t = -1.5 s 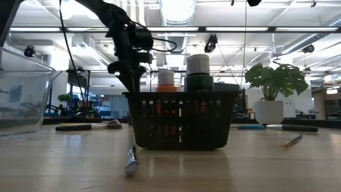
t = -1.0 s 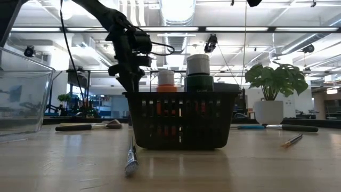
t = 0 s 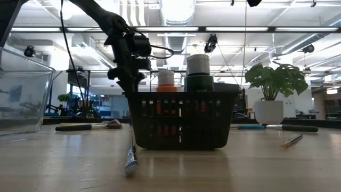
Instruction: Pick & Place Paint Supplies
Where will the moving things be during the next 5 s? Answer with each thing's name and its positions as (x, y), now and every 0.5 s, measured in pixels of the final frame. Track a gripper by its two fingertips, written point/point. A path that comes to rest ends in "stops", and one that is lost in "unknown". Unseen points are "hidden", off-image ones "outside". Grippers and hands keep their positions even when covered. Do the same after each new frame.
purple paint bottle with white cap: (135, 110) (130, 89) (126, 68) (121, 47) (140, 43) (147, 55) (154, 66) (160, 78) (161, 98) (161, 102) (161, 102)
robot's left gripper: (137, 99)/(134, 100) (133, 97)/(131, 97) (130, 66)/(126, 63) (126, 32)/(118, 25) (142, 29)/(135, 18) (160, 30)/(154, 19) (162, 34)/(155, 24) (163, 51)/(156, 44) (166, 70)/(159, 65) (168, 74)/(156, 66) (172, 52)/(157, 38)

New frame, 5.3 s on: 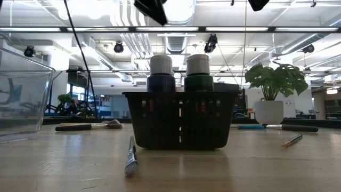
black-handled brush with fluffy bristles: (89, 126) (89, 126) (89, 126) (89, 126) (93, 125) (108, 108) (120, 82) hidden hidden hidden hidden
robot's left gripper: (166, 25)/(154, 11) (123, 50)/(126, 48) (111, 105)/(115, 105) (111, 121)/(114, 121) (108, 128)/(111, 128) (130, 111)/(130, 111) (147, 63)/(148, 63) (177, 53)/(178, 53) (190, 82)/(190, 82) (185, 85)/(189, 83) (185, 23)/(185, 17)
robot's right gripper: outside outside outside outside outside outside outside outside/(235, 3) outside/(235, 5) outside/(236, 9) (274, 10)/(257, 38)

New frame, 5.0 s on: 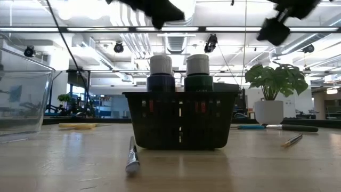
robot's left gripper: (185, 23)/(185, 17) outside (160, 8)/(156, 3) (162, 4)/outside (163, 1)/outside (162, 1)/outside (162, 2)/outside (162, 2)/outside stops
robot's right gripper: (274, 10)/(257, 38) outside/(292, 32) outside/(319, 89) outside/(320, 142) outside/(314, 135) outside/(317, 135) outside/(334, 146) outside/(335, 153) outside (241, 33)/(241, 33) (201, 39)/(201, 39)

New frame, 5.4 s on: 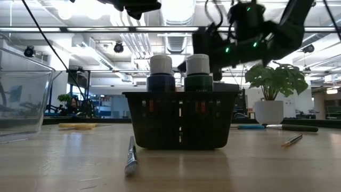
black-handled brush with silver ferrule: (291, 127) (291, 127) (291, 127) (289, 127) (286, 127) (283, 127) (285, 127) (260, 97) (222, 66) (195, 84) (191, 92)
robot's left gripper: (161, 6)/(157, 1) (160, 8)/(156, 3) (159, 10)/(155, 5) (159, 13)/(156, 9) (161, 9)/(158, 5) (161, 10)/(158, 5) (161, 11)/(157, 7) (161, 11)/(157, 7) (161, 11)/(157, 7) (161, 11)/(157, 7) (159, 14)/(156, 10)
robot's right gripper: (178, 66)/(178, 66) (174, 74)/(175, 75) (180, 72)/(185, 77) (243, 92)/(253, 94) (262, 118)/(273, 117) (256, 132)/(267, 131) (255, 128)/(256, 128) (241, 109)/(241, 109) (197, 44)/(197, 44) (171, 66)/(171, 66) (167, 76)/(167, 76)

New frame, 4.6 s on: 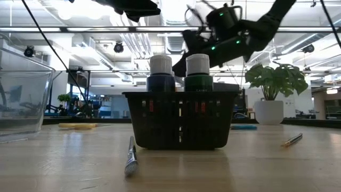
thin paintbrush with orange tip: (293, 140) (293, 140) (293, 140) (293, 140) (293, 140) (293, 140) (293, 140) (293, 140) hidden hidden (290, 120)
robot's left gripper: (160, 12)/(157, 8) (159, 14)/(156, 10) (159, 14)/(156, 11) (158, 17)/(154, 14) stops
robot's right gripper: (167, 72)/(167, 72) (167, 77)/(167, 77) (167, 78)/(170, 83) (203, 59)/(202, 66) (268, 19)/(247, 35) (303, 65)/(269, 81) (317, 106)/(272, 113) (299, 120)/(262, 120) (297, 129)/(261, 128) (292, 159)/(270, 154) (282, 146)/(282, 146)

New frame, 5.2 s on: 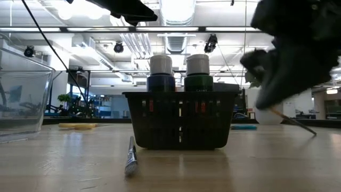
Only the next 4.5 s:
thin paintbrush with orange tip: (290, 120) (214, 67) hidden hidden hidden hidden hidden hidden hidden hidden
robot's left gripper: (157, 19)/(153, 15) (158, 17)/(154, 13) (158, 17)/(154, 13) (158, 17)/(154, 13) (158, 17)/(154, 14) (158, 18)/(154, 14) (155, 22)/(151, 19) outside outside outside
robot's right gripper: (260, 110)/(260, 110) (201, 53)/(201, 53) (184, 64)/(184, 64) (179, 90)/(179, 90) (178, 89)/(178, 89) (176, 87)/(176, 87) (175, 82)/(178, 83) (192, 43)/(193, 48) (221, 16)/(219, 25) (236, 2)/(230, 15)

